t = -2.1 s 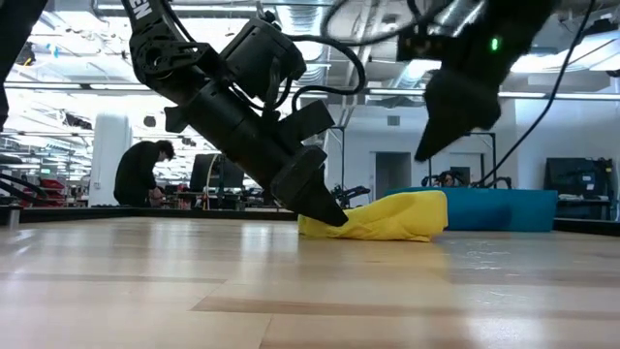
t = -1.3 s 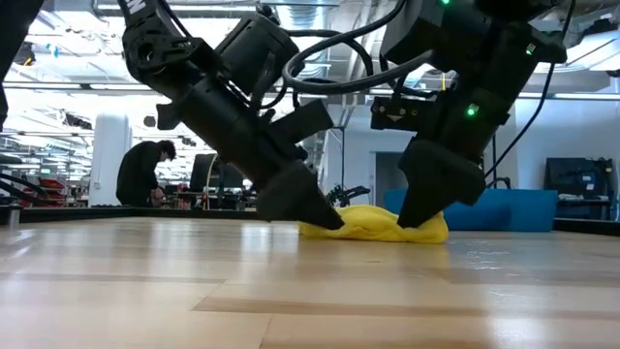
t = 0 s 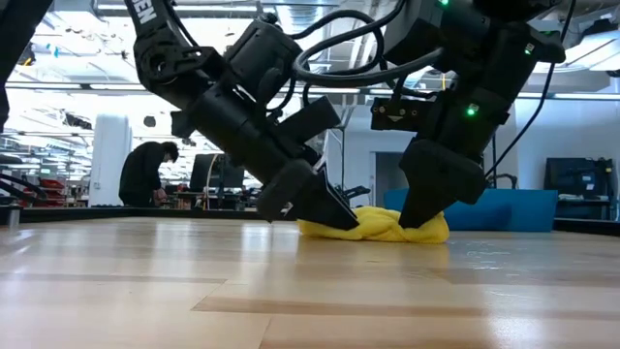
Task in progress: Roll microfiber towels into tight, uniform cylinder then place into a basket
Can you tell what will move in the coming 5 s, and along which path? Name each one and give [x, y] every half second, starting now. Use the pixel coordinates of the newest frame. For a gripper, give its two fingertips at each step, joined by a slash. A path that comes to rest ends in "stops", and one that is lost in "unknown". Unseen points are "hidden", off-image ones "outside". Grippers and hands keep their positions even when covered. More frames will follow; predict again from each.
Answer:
yellow microfiber towel: [374, 225] [374, 224] [380, 217] [379, 219] [379, 220] [379, 221] [381, 220] [392, 202] [416, 158] [435, 139] [446, 156]
robot's left gripper: [349, 229]/[349, 235] [333, 248]/[335, 251] [335, 246]/[338, 249] [336, 246]/[339, 248] [336, 245]/[339, 248] [336, 244]/[338, 248] [309, 219]/[308, 223] [251, 188]/[247, 190] [243, 180]/[240, 176] [248, 170]/[244, 165] [269, 110]/[265, 99]
robot's right gripper: [414, 250]/[415, 245] [413, 248]/[414, 239] [426, 136]/[426, 131] [383, 143]/[385, 145] [362, 222]/[363, 219] [370, 232]/[371, 237] [376, 236]/[376, 236] [396, 227]/[395, 227] [409, 158]/[409, 158] [437, 115]/[437, 115] [449, 131]/[449, 131]

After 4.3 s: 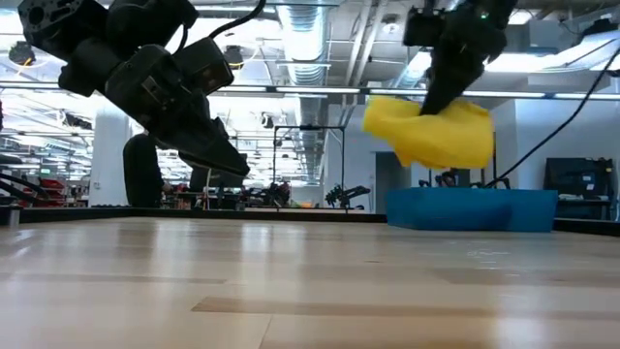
yellow microfiber towel: [431, 132] [442, 149] [452, 167] [453, 196] [453, 205] hidden hidden hidden hidden hidden hidden
robot's left gripper: [248, 170]/[244, 166] [255, 157]/[253, 150] [270, 85]/[267, 75] [265, 113]/[264, 106] [260, 121]/[259, 114] [258, 124]/[257, 117] [261, 106]/[259, 98] [227, 76]/[223, 70] [187, 64]/[187, 63] [161, 73]/[161, 73] [147, 58]/[147, 58]
robot's right gripper: [420, 124]/[420, 124] [448, 119]/[448, 119] [443, 157]/[443, 157] [443, 196]/[442, 196] [430, 204]/[428, 203] [430, 201]/[424, 197] [425, 162]/[423, 161] [389, 62]/[388, 67] [391, 44]/[388, 50] [394, 92]/[394, 95] [422, 105]/[422, 109]

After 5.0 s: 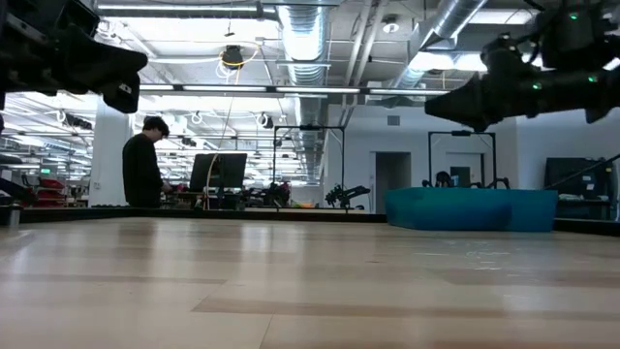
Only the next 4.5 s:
robot's left gripper: [147, 58]/[147, 58] [135, 45]/[135, 45] [131, 36]/[131, 36] [130, 49]/[130, 49] [133, 54]/[133, 54] stops
robot's right gripper: [422, 105]/[422, 109] [438, 92]/[436, 99] [437, 81]/[435, 89] [436, 106]/[434, 113] [439, 133]/[438, 138] [446, 154]/[445, 159] stops

